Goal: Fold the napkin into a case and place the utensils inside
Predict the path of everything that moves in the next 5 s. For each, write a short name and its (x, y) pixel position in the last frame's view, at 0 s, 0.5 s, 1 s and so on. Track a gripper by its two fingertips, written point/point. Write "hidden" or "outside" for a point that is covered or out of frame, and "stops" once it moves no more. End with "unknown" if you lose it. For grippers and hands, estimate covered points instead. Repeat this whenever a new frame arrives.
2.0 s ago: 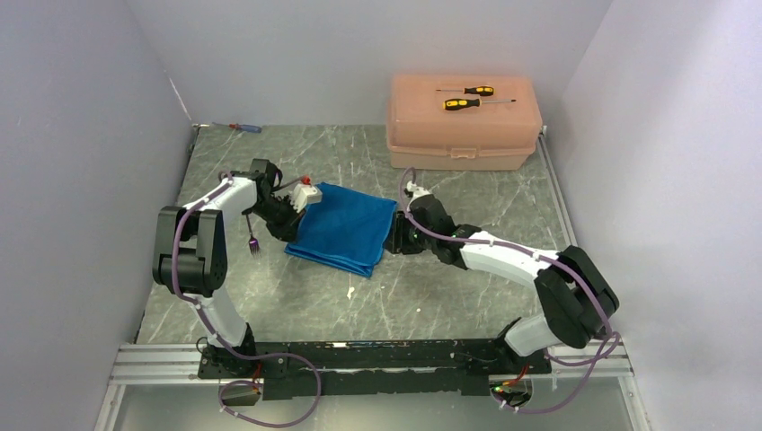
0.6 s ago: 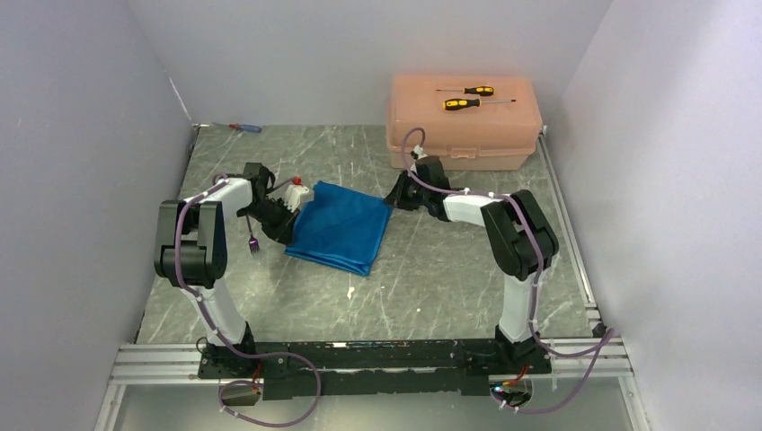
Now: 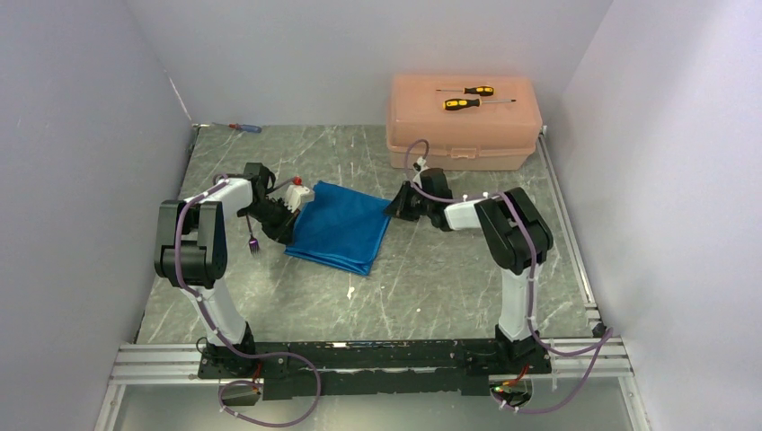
left gripper: (287, 243)/(293, 238) (287, 243)/(293, 238) (287, 243)/(293, 238) (287, 243)/(293, 238) (287, 243)/(293, 238) (287, 243)/(293, 238) (287, 243)/(293, 237) (286, 241)/(292, 236) (281, 232)/(288, 231) (265, 195)/(278, 194) (259, 203)/(275, 197)
right gripper: (386, 214)/(389, 207) (373, 244)/(372, 232) (364, 269)/(358, 253) (366, 274)/(353, 258) (361, 277)/(351, 269) (358, 275)/(354, 269) (358, 275)/(354, 269) (357, 281)/(351, 275) (357, 281)/(351, 275) (371, 290)/(344, 277) (371, 286)/(346, 272)

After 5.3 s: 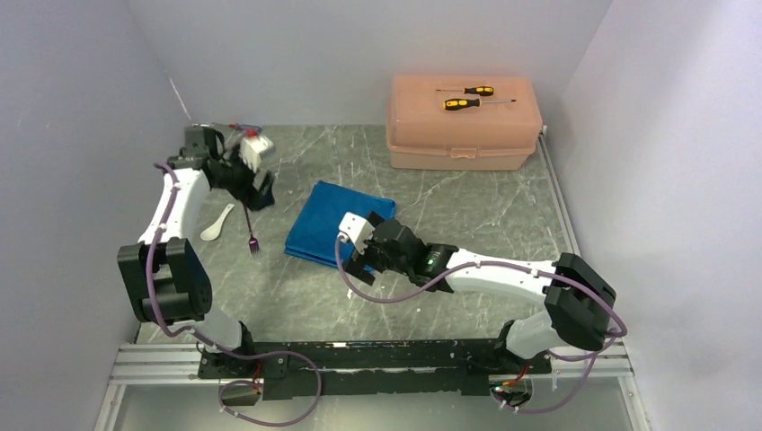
blue cloth napkin: (341, 227) (341, 227) (341, 227) (341, 227) (341, 227) (341, 227) (342, 223) (341, 243) (341, 263) (341, 300) (336, 283)
left gripper: (256, 210)/(274, 201) (273, 252)/(289, 239) (281, 262)/(293, 229) (289, 270)/(298, 223) (294, 271)/(304, 227) (296, 265)/(305, 227) (299, 248)/(306, 235) (295, 261)/(302, 250) (292, 274)/(298, 266) (293, 279)/(299, 274) (307, 246)/(313, 243)
right gripper: (370, 283)/(348, 268) (374, 294)/(346, 278) (375, 289)/(348, 274) (376, 285)/(351, 270) (374, 283)/(352, 269) (373, 282)/(353, 268) (369, 275)/(357, 266) (376, 292)/(366, 282) (382, 309)/(374, 298) (383, 321)/(376, 313) (387, 268)/(381, 262)

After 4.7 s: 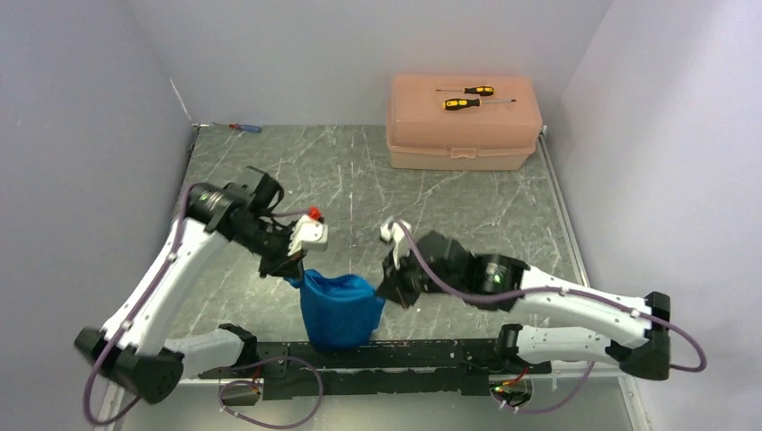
blue cloth napkin: (341, 308) (332, 265) (338, 254) (337, 254) (336, 253) (337, 253) (337, 252) (338, 250) stops
left gripper: (295, 280)/(302, 276) (315, 221)/(321, 218) (318, 204)/(327, 206) (308, 208)/(316, 209) (304, 206)/(311, 208) (305, 200)/(312, 202) (302, 198)/(309, 200) (298, 206)/(305, 207) (302, 217)/(309, 216) (306, 214)/(314, 214) (310, 210)/(318, 211)
right gripper: (385, 300)/(379, 293) (389, 245)/(383, 240) (386, 217)/(381, 189) (379, 236)/(381, 205) (377, 242)/(382, 215) (380, 236)/(384, 217) (382, 230)/(386, 218) (386, 227)/(389, 219) (391, 227)/(392, 219) (389, 239)/(387, 227) (387, 251)/(381, 235)

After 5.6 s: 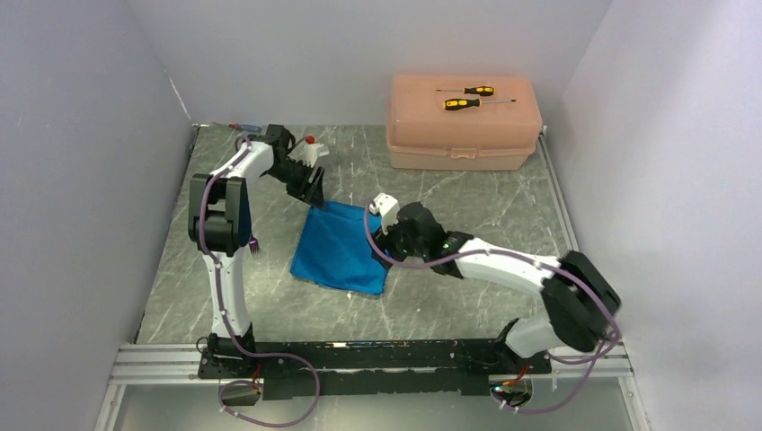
blue cloth napkin: (343, 248) (343, 247) (344, 246) (344, 245) (344, 244) (342, 240) (342, 236) stops
left gripper: (314, 205)/(323, 207) (327, 211)/(335, 214) (339, 218)/(347, 221) (352, 225)/(359, 227) (352, 225)/(360, 227) (351, 223)/(358, 224) (351, 223)/(358, 224) (345, 219)/(353, 221) (338, 221)/(347, 223) (334, 233)/(344, 235) (330, 243)/(340, 243)
right gripper: (385, 264)/(375, 244) (377, 276)/(370, 259) (369, 287)/(364, 273) (361, 299)/(359, 288) (368, 294)/(365, 284) (377, 272)/(371, 261) (382, 257)/(376, 248) stops

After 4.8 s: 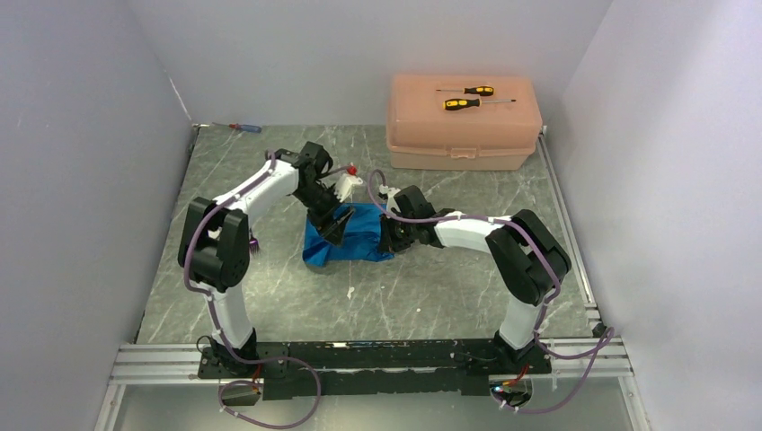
left gripper: (331, 242)/(342, 243) (328, 245)/(337, 244) (321, 243)/(329, 242) (318, 234)/(325, 233) (318, 227)/(325, 227) (319, 229)/(326, 228) (319, 229)/(326, 228) (319, 229)/(326, 227) (320, 227)/(329, 225) (320, 225)/(331, 222) (308, 234)/(318, 231)
right gripper: (386, 252)/(380, 246) (386, 252)/(380, 246) (386, 252)/(380, 246) (385, 252)/(380, 245) (383, 250)/(380, 242) (376, 247)/(383, 215) (381, 241)/(386, 215) (384, 247)/(387, 236) stops

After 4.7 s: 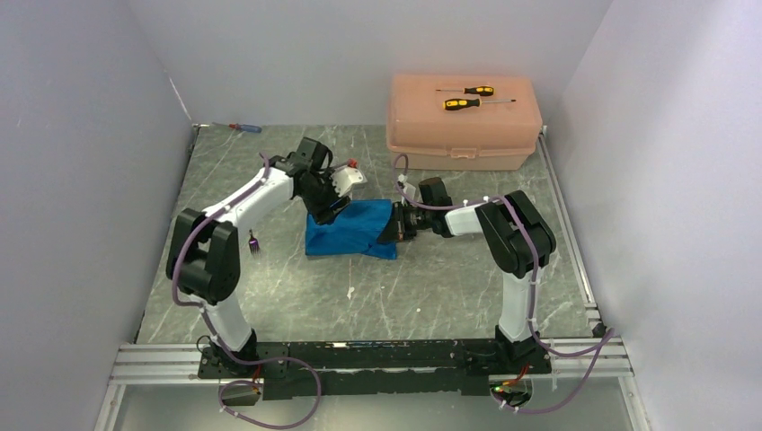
left gripper: (320, 224)/(332, 221) (301, 240)/(311, 237) (306, 237)/(313, 235) (304, 233)/(311, 230) (302, 235)/(309, 232) (305, 226)/(314, 223) (329, 228)/(340, 226) (355, 245)/(365, 242) (358, 248)/(368, 245) (353, 240)/(363, 239) (351, 239)/(361, 238)
right gripper: (380, 242)/(385, 235) (380, 242)/(385, 235) (381, 242)/(386, 235) (384, 242)/(388, 235) (381, 233)/(385, 226) (378, 231)/(383, 224) (379, 235)/(383, 227) (383, 231)/(387, 223) (388, 225)/(392, 216) (389, 232)/(395, 221) (389, 245)/(395, 232)

